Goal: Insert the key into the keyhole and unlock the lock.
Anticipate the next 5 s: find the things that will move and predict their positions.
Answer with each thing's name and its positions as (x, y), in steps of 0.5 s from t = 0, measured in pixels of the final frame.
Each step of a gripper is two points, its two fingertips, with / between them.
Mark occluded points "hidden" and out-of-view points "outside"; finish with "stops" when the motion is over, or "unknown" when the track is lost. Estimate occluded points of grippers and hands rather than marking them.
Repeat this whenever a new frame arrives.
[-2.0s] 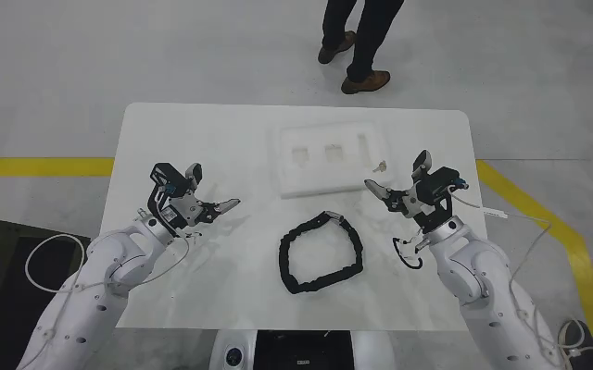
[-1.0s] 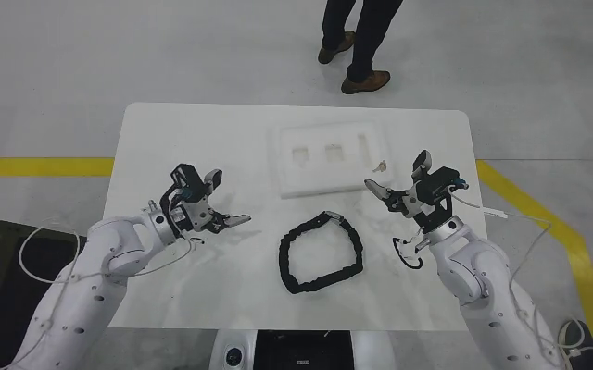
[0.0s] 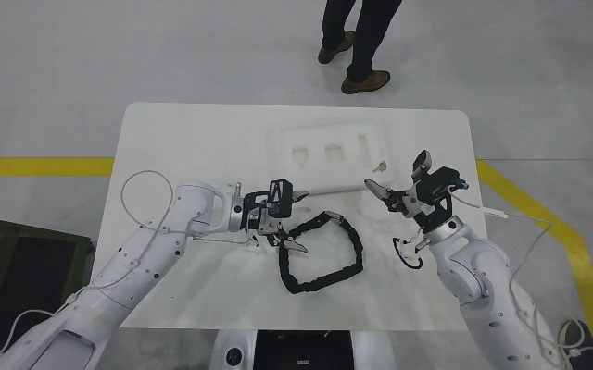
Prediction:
black fabric-covered chain lock: (321, 253) (321, 253) (321, 253) (321, 253) (321, 253) (321, 253) (321, 253) (322, 248) (322, 228) (302, 208) (293, 207)
left gripper: (309, 192)/(308, 251) (320, 195)/(315, 252) (330, 198)/(322, 251) (336, 202)/(328, 243) (340, 205)/(332, 236) (340, 208)/(334, 230) (337, 213)/(335, 221) (345, 201)/(343, 207) (327, 177)/(328, 185) (289, 166)/(292, 174) (271, 168)/(276, 177)
right gripper: (364, 180)/(425, 151) (375, 193)/(429, 156) (382, 201)/(431, 159) stops

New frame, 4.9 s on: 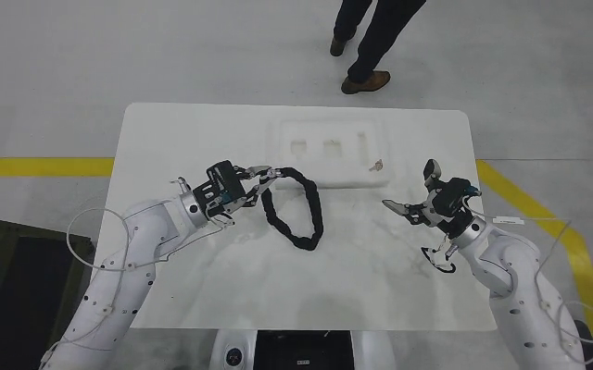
small metal keys: (376, 166) (376, 166) (376, 166) (376, 166) (377, 166) (383, 157) (389, 156) (394, 154) (373, 161) (353, 167) (334, 174)
white foam tray: (331, 154) (331, 154) (331, 154) (331, 154) (331, 154) (334, 146) (342, 146) (348, 150) stops
left gripper: (271, 168)/(276, 177) (271, 168)/(276, 177) (271, 168)/(276, 177) (271, 168)/(276, 177) (271, 168)/(276, 177) (271, 168)/(276, 177) (272, 169)/(276, 177) (272, 170)/(277, 179) (282, 172)/(287, 180) (292, 173)/(297, 182) (300, 174)/(305, 184)
right gripper: (382, 201)/(431, 159) (370, 194)/(417, 155) (369, 183)/(404, 156) (369, 172)/(391, 156) (374, 165)/(381, 160) (383, 155)/(388, 150) (388, 154)/(392, 149) (394, 153)/(398, 146) (375, 159)/(380, 153) (356, 165)/(361, 159) (338, 172)/(343, 166)

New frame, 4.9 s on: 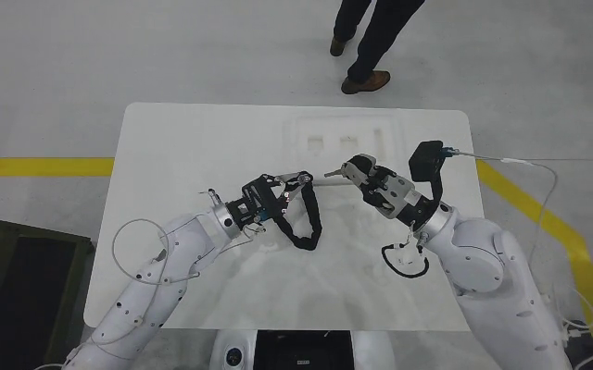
small metal keys: (336, 172) (324, 181) (318, 186) (315, 183) stops
right gripper: (341, 170)/(346, 165) (328, 178)/(333, 173) (321, 183)/(326, 177) (316, 181)/(320, 176) (315, 180)/(319, 174) (315, 181)/(319, 175) (314, 181)/(319, 175) (314, 182)/(318, 176) (311, 182)/(316, 176) (300, 188)/(326, 163) (300, 198)/(344, 148)

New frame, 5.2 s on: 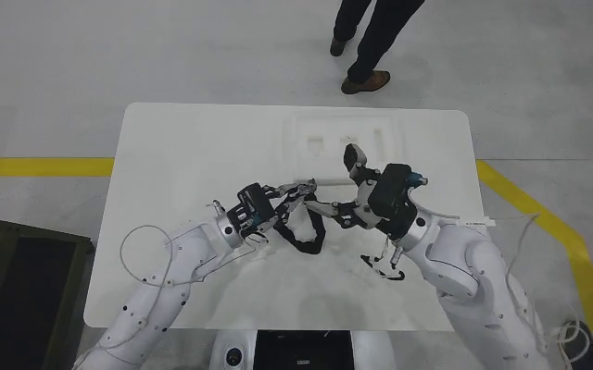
black fabric-covered chain lock: (300, 219) (304, 225) (307, 230) (309, 235) stops
small metal keys: (311, 184) (314, 187) (317, 191) (319, 193) (318, 194) stops
left gripper: (300, 185)/(306, 194) (304, 189)/(309, 199) (307, 192)/(312, 203) (309, 195)/(315, 206) (308, 195)/(314, 207) stops
right gripper: (304, 203)/(350, 144) (309, 195)/(340, 155) (315, 187)/(330, 165) (318, 183)/(323, 172) (317, 198)/(327, 163) (315, 212)/(331, 154) (314, 212)/(322, 168) (313, 213)/(313, 181) (313, 209)/(312, 187) (313, 205)/(313, 192) (312, 201)/(314, 196)

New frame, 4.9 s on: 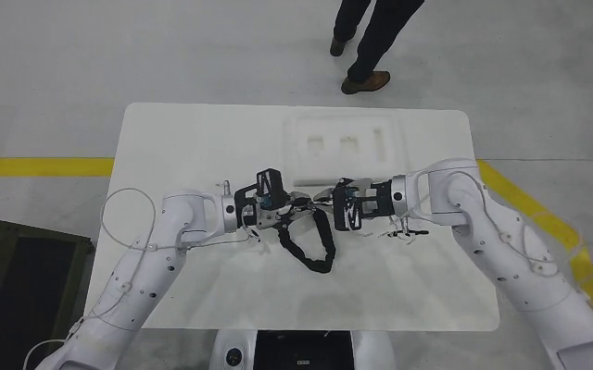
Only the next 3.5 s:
black fabric-covered chain lock: (308, 236) (308, 235) (306, 233) (304, 231) (302, 228) (292, 222) (283, 222) (283, 222)
small metal keys: (316, 198) (313, 197) (310, 193) (309, 188) (304, 180) (262, 163) (237, 164) (237, 164)
left gripper: (309, 196)/(310, 209) (308, 195)/(309, 208) (306, 191)/(309, 204) (301, 186)/(304, 198) (292, 179)/(297, 191) (254, 166)/(261, 176) (229, 168)/(238, 178) (229, 169)/(238, 178)
right gripper: (313, 202)/(314, 196) (309, 200)/(311, 194) (309, 199)/(311, 191) (302, 208)/(316, 173) (300, 211)/(325, 152) (315, 187)/(356, 130) (363, 170)/(421, 127) (368, 168)/(426, 126)

